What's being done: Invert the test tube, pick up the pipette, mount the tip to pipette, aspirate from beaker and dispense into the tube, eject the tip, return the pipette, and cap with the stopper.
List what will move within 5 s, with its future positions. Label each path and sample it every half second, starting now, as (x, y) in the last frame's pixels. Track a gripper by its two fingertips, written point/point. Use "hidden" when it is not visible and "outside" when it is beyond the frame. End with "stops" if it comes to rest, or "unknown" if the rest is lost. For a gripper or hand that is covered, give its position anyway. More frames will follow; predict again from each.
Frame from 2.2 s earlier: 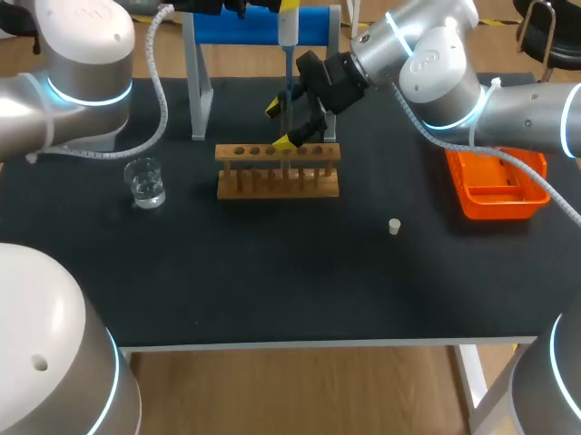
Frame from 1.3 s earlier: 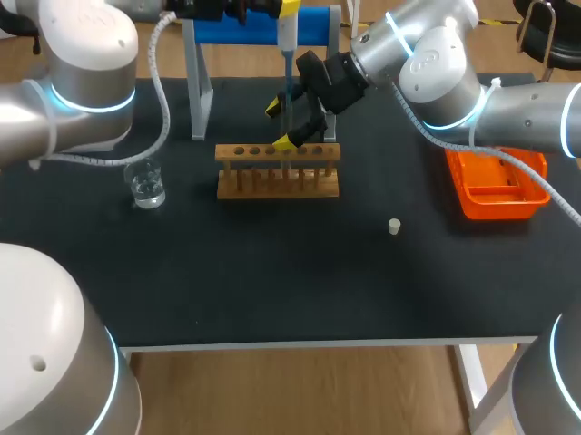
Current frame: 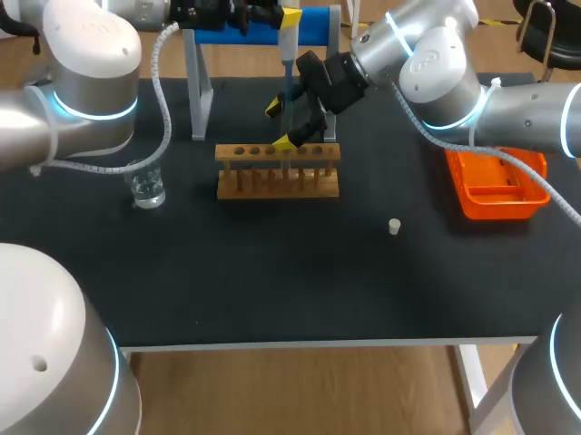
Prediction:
white and blue pipette: (290, 15) (291, 19) (291, 22) (290, 23) (290, 26) stops
blue pipette tip: (288, 102) (290, 106) (289, 109) (289, 110) stops
robot's left gripper: (296, 4)/(300, 12) (298, 8)/(303, 15) (298, 10)/(303, 18) (297, 11)/(302, 19) (296, 16)/(301, 24) stops
robot's right gripper: (272, 147)/(265, 118) (272, 147)/(265, 118) (272, 147)/(265, 118) (272, 147)/(265, 118) (272, 147)/(265, 118) (272, 147)/(265, 118) (272, 147)/(265, 118) (272, 147)/(265, 118) (272, 147)/(265, 118) (293, 147)/(287, 118) (335, 133)/(331, 102)

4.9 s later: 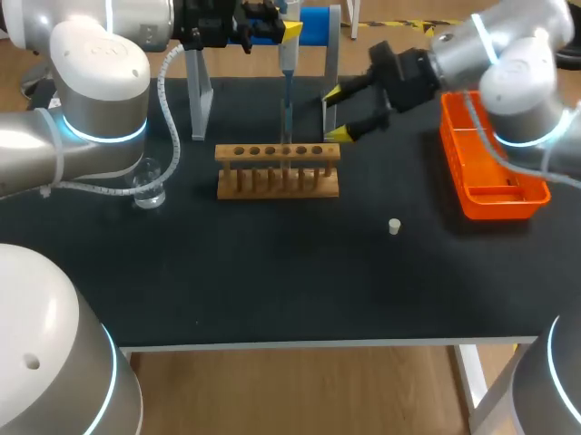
robot's right gripper: (327, 137)/(323, 106) (352, 98)/(352, 64) (356, 91)/(356, 57) (352, 81)/(352, 46) (331, 38)/(331, 0) outside outside outside outside outside outside

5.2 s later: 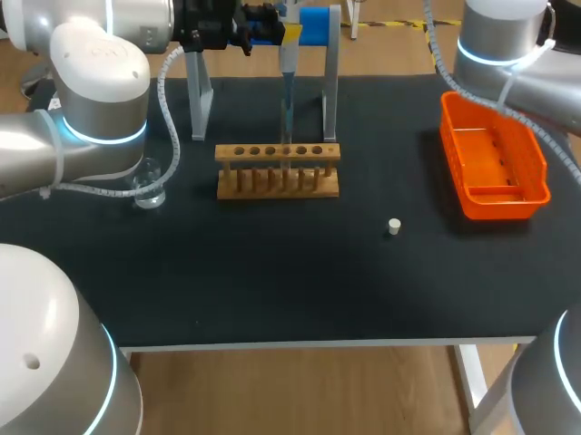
robot's right gripper: outside outside outside outside (341, 30)/outside (353, 90)/(347, 52) (327, 114)/(321, 79) (302, 128)/(295, 96) (285, 135)/(279, 106) (270, 144)/(266, 114) (269, 152)/(267, 121)

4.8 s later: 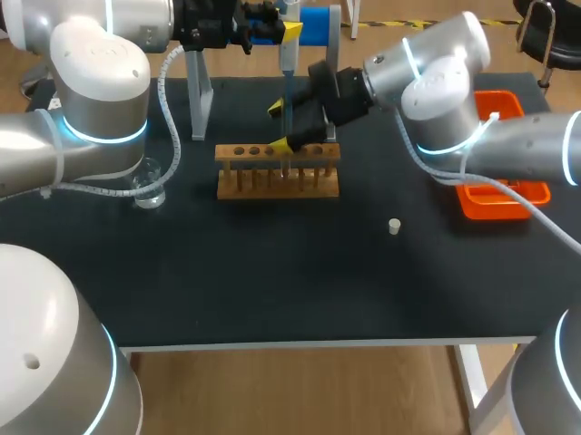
white and blue pipette: (290, 28) (290, 28) (290, 28) (290, 28) (290, 28) (290, 28) (290, 27) (291, 22) (293, 18) (294, 14) (296, 8)
blue pipette tip: (289, 114) (289, 114) (289, 114) (289, 114) (289, 114) (289, 114) (289, 113) (289, 109) (289, 105) (290, 101) (290, 94)
robot's left gripper: (296, 16)/(301, 25) (296, 16)/(301, 25) (296, 16)/(301, 25) (296, 16)/(301, 25) (296, 16)/(301, 25) (296, 16)/(301, 25) (296, 16)/(301, 25) (297, 11)/(302, 20) (299, 5)/(304, 15) (303, 3)/(308, 12) outside/(309, 5)

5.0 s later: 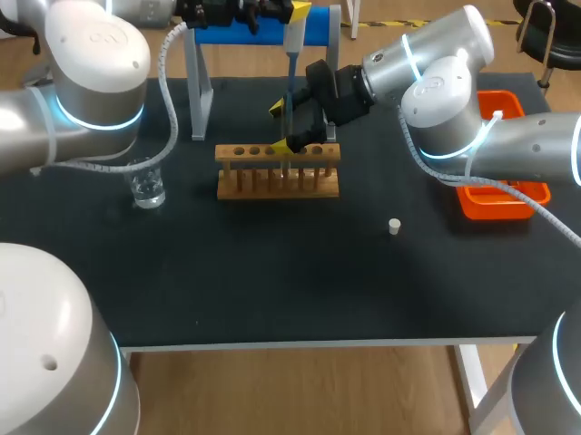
white and blue pipette: (296, 8) (297, 2) (299, 0) (292, 0) (272, 17) (259, 59) (257, 104) (267, 121) (288, 127) (288, 121) (288, 121)
blue pipette tip: (290, 94) (290, 87) (291, 82) (283, 79) (264, 101) (253, 140) (256, 173) (274, 188) (290, 197) (285, 193) (285, 193)
robot's left gripper: outside/(309, 5) outside outside outside outside/(284, 2) (257, 47)/(265, 57) (261, 88)/(266, 99) (274, 105)/(278, 115) (295, 112)/(298, 123) (296, 106)/(299, 117) (296, 106)/(299, 117)

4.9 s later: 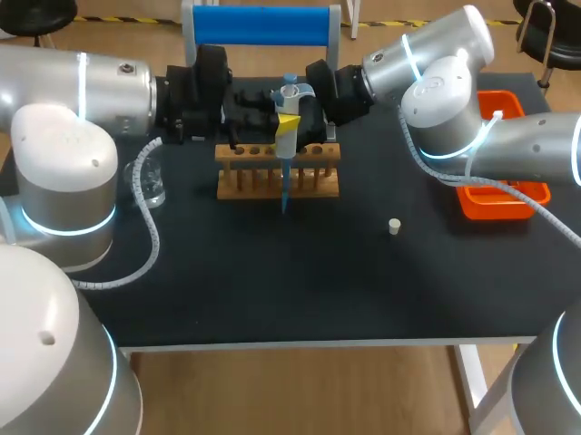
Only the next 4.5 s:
robot's right gripper: (270, 149)/(268, 117) (283, 142)/(282, 111) (322, 146)/(319, 111) (341, 152)/(335, 111) (322, 160)/(319, 121) (305, 159)/(305, 124) (292, 151)/(292, 119) (279, 149)/(279, 120) (269, 145)/(269, 120) (267, 139)/(266, 120)

